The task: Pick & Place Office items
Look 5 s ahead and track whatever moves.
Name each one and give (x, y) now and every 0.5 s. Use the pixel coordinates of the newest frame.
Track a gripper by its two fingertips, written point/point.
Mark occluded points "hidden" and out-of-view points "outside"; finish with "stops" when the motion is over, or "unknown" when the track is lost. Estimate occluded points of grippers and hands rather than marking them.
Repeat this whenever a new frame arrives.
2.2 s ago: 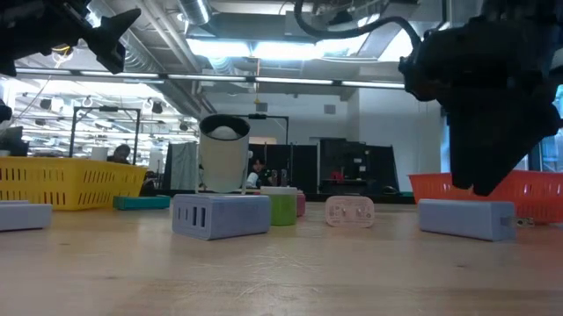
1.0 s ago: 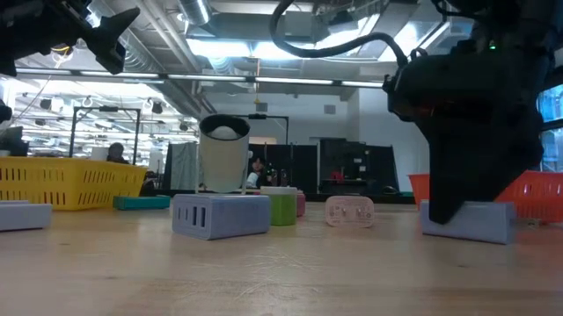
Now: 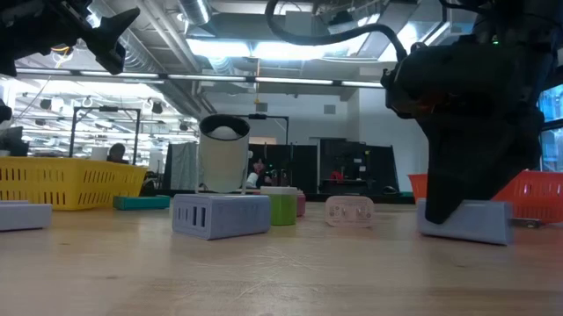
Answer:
grey USB charger block: (464, 221) (449, 151) (434, 80) (451, 100) (455, 109) (446, 118) (448, 154) (457, 183) hidden hidden hidden
robot's left gripper: (138, 11)/outside (138, 11)/outside (138, 11)/outside (138, 10)/outside (138, 9)/outside (138, 10)/outside (144, 21)/outside (147, 29)/outside (146, 23)/outside (140, 11)/outside (145, 21)/outside
robot's right gripper: (442, 229)/(458, 233) (425, 164)/(438, 177) (411, 71)/(423, 89) (436, 85)/(444, 103) (438, 89)/(442, 110) (426, 102)/(433, 121) (428, 146)/(442, 159) (436, 179)/(452, 188) (437, 180)/(453, 191) (430, 175)/(447, 188) (427, 171)/(446, 184)

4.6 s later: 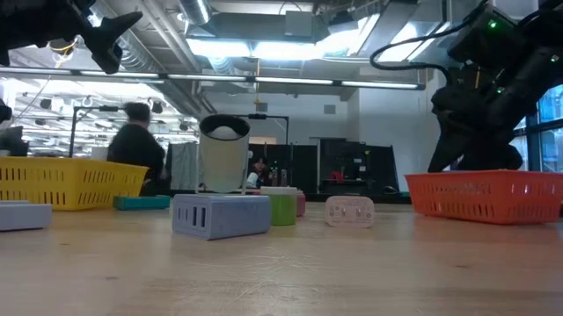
robot's left gripper: (140, 14)/outside (150, 31)/outside (179, 71)/(176, 40) (197, 126)/(204, 104) (202, 173)/(221, 156) (202, 190)/(224, 180) (197, 207)/(221, 200) (196, 211)/(219, 207) (203, 209)/(220, 214) (204, 210)/(214, 214) (204, 210)/(212, 214)
robot's right gripper: (429, 174)/(447, 188) (424, 164)/(442, 177) (408, 140)/(425, 151) (404, 135)/(422, 143) (396, 126)/(413, 131) (397, 124)/(412, 128) stops

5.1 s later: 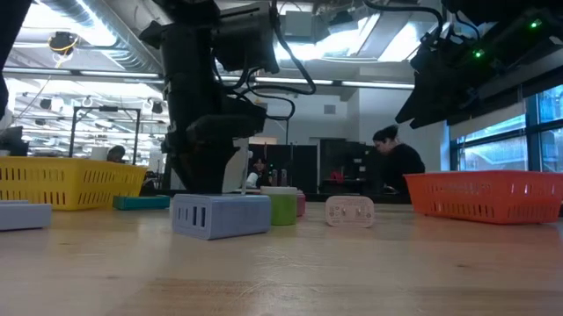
small blue block: hidden hidden hidden (149, 70) (118, 90) (107, 113) hidden hidden hidden hidden hidden
robot's left gripper: (206, 209)/(214, 212) (232, 117)/(241, 114) (189, 79)/(196, 70) (154, 70)/(153, 55) (122, 102)/(119, 88) (102, 136)/(109, 121) (64, 175)/(77, 165) (87, 170)/(106, 152) (130, 112)/(139, 91) (170, 40)/(169, 22) (186, 58)/(184, 41)
robot's right gripper: (397, 122)/(411, 126) (397, 122)/(410, 127) (371, 57)/(373, 78) (370, 48)/(372, 72) (363, 57)/(368, 79) (362, 60)/(367, 81) (363, 60)/(367, 81) (364, 60)/(367, 81) (364, 66)/(370, 86) (387, 23)/(389, 48) (383, 51)/(396, 66)

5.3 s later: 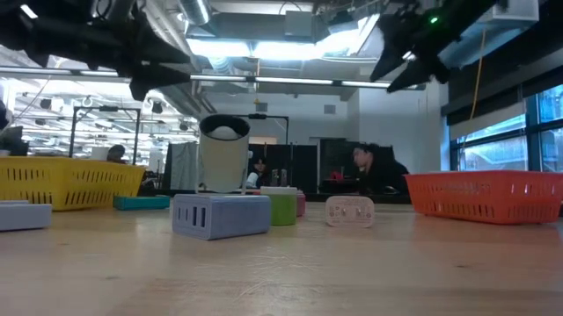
flat teal block: hidden hidden hidden hidden hidden hidden hidden (357, 174) (359, 99) (353, 48) (330, 45)
robot's left gripper: (190, 77)/(190, 60) (194, 82)/(193, 66) (193, 79)/(190, 62) (193, 79)/(190, 62) (193, 79)/(191, 62) (193, 78)/(189, 60) (193, 78)/(190, 59) (194, 71)/(191, 49) (195, 44)/(189, 18) (216, 24)/outside (237, 58)/(237, 27)
robot's right gripper: (370, 83)/(386, 93) (345, 135)/(362, 141) (342, 175)/(363, 179) (336, 186)/(360, 192) (334, 203)/(357, 206) (338, 206)/(356, 207) (344, 207)/(356, 208) (350, 174)/(361, 175) (355, 103)/(365, 107) (354, 42)/(363, 47) (325, 48)/(332, 44)

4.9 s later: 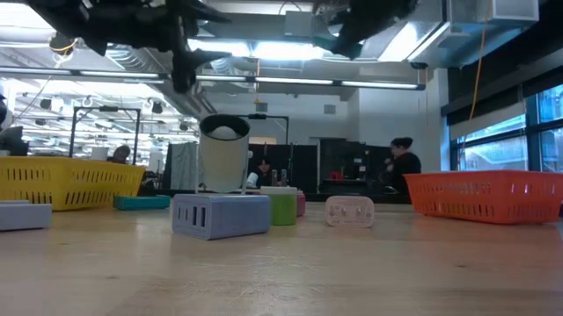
flat teal block: (337, 47) (304, 38) (287, 37) (279, 48) (273, 56) (271, 56) (265, 52) (260, 49) (247, 48) (201, 59) (156, 69)
robot's left gripper: (233, 52)/(232, 21) (255, 61)/(254, 27) (275, 42)/(272, 4) (271, 60)/(271, 26) (269, 71)/(271, 46) (271, 62)/(271, 44) (271, 59)/(271, 48) (271, 58)/(271, 48) (254, 39)/(253, 30) (177, 1)/outside (138, 36)/(136, 27)
robot's right gripper: (334, 51)/(341, 48) (297, 46)/(305, 40) (287, 39)/(296, 37) (277, 61)/(287, 57) (271, 61)/(281, 58) (268, 62)/(278, 60) (266, 62)/(276, 60) (259, 60)/(278, 57) (266, 46)/(285, 45) outside outside/(379, 0)

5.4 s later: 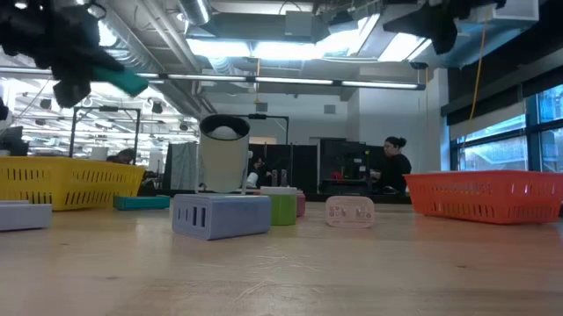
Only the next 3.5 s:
flat teal block: (120, 78) (94, 112) (68, 145) hidden hidden hidden hidden hidden
robot's left gripper: (124, 79)/(123, 72) (88, 132)/(90, 127) (75, 161)/(80, 157) (84, 163)/(96, 152) (110, 145)/(121, 125) (155, 46)/(153, 18) (155, 45)/(153, 18) (157, 37)/(152, 8)
robot's right gripper: (382, 3)/(383, 29) (383, 4)/(383, 30) (380, 11)/(381, 35) (374, 23)/(377, 45) (374, 28)/(377, 47) (368, 39)/(377, 52) (334, 89)/(345, 100) (332, 160)/(342, 171)

